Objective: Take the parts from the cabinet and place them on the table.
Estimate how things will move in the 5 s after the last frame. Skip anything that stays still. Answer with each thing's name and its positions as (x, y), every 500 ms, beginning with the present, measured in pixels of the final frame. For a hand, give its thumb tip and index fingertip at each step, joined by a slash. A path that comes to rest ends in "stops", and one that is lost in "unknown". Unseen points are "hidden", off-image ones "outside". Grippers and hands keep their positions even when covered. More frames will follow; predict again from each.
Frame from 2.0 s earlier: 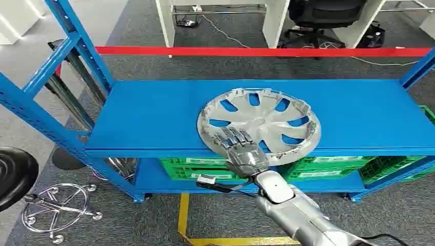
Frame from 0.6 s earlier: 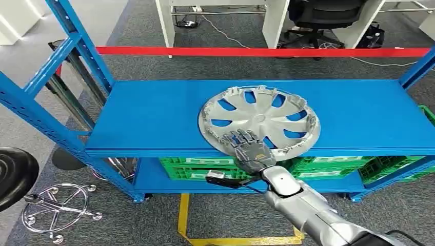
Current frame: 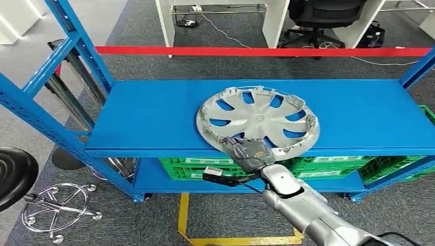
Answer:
silver hubcap: (258, 123) (250, 122) (217, 129) (178, 139) (177, 140) (176, 141) (181, 139) (188, 138) (196, 137) (203, 137) (207, 136)
right robot hand: (239, 145)/(222, 139) (238, 142)/(220, 135) (231, 150)/(204, 143) (225, 168)/(188, 160) (233, 173)/(194, 164) (240, 177)/(201, 168) (249, 176)/(211, 167) (258, 174)/(222, 164) (266, 173)/(232, 163) (273, 171)/(241, 161) (276, 169)/(245, 159)

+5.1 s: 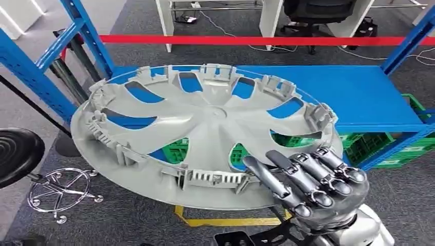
silver hubcap: (207, 136) (218, 137) (232, 139) (247, 141) (257, 147) (265, 149) (268, 147) (269, 143) stops
right robot hand: (277, 169)/(245, 159) (283, 167)/(251, 157) (290, 166)/(261, 156) (304, 170)/(277, 158) (314, 174)/(285, 164) (321, 172)/(293, 162) (324, 169)/(300, 158) (324, 166)/(303, 154) (322, 164)/(302, 152) stops

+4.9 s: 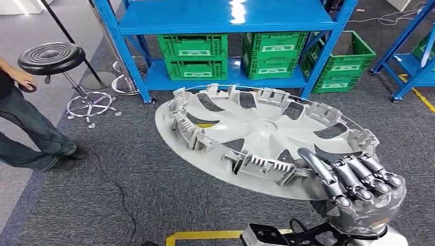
silver hubcap: (267, 141) (265, 141) (258, 139) (240, 154) (242, 160) (243, 158) (225, 154) (222, 151) (243, 149) (262, 158) (281, 185)
right robot hand: (319, 163)/(300, 150) (319, 162)/(301, 148) (313, 156)/(295, 144) (298, 169)/(277, 160) (293, 172)/(276, 167) (283, 167)/(279, 161) (273, 166)/(271, 155) (275, 166)/(276, 151) (295, 166)/(301, 152) (317, 165)/(329, 151) (334, 165)/(351, 152)

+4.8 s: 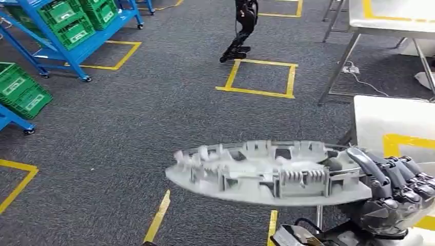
silver hubcap: (272, 173) (294, 203) (302, 206) (310, 210) (322, 214) (333, 217) stops
white curved plastic cover: hidden (427, 141) (391, 124) (353, 109) (309, 98) (264, 87) (216, 85) (173, 85) (129, 91) (87, 100) (59, 108)
right robot hand: (332, 164)/(349, 150) (336, 167)/(353, 154) (336, 166)/(354, 153) (339, 165)/(359, 152) (354, 169)/(381, 157) (368, 173)/(403, 161) (372, 174)/(407, 163) (372, 175)/(406, 164) (369, 175)/(402, 166) (367, 174)/(398, 167) (365, 174)/(396, 167)

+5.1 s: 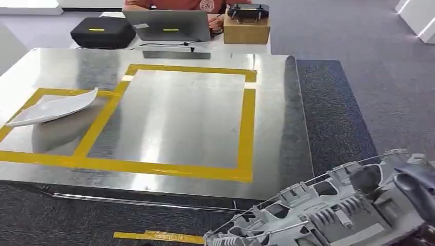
silver hubcap: (336, 219) (336, 219) (332, 202) (329, 184) (333, 163) (328, 129) (299, 109) (297, 70) (287, 58) (268, 37) (248, 46)
right robot hand: (365, 174)/(396, 167) (365, 174)/(395, 166) (363, 155)/(386, 145) (362, 136)/(376, 124) (374, 115)/(385, 99) (366, 75)/(373, 54) (307, 49)/(307, 24) (299, 3)/(304, 0) outside outside outside

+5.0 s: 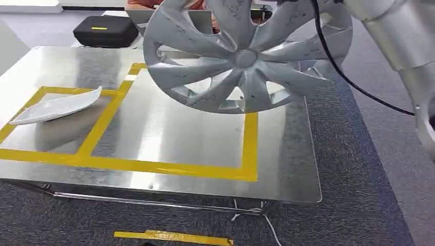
silver hubcap: (248, 46) (225, 59) (202, 72) (193, 82) (192, 90) (197, 98) (192, 107) (146, 122) (109, 134) stops
white curved plastic cover: (56, 108) (56, 108) (56, 108) (56, 108) (56, 108) (56, 108) (54, 107) (43, 105) (28, 117) (18, 119) (18, 119)
right robot hand: outside outside (200, 8)/(193, 0) (196, 25)/(186, 15) (196, 31)/(183, 16) (200, 29)/(184, 8) (205, 26)/(188, 2) (219, 20)/(204, 1) (235, 14)/(221, 0) (241, 12)/(227, 0) (241, 11)/(228, 0)

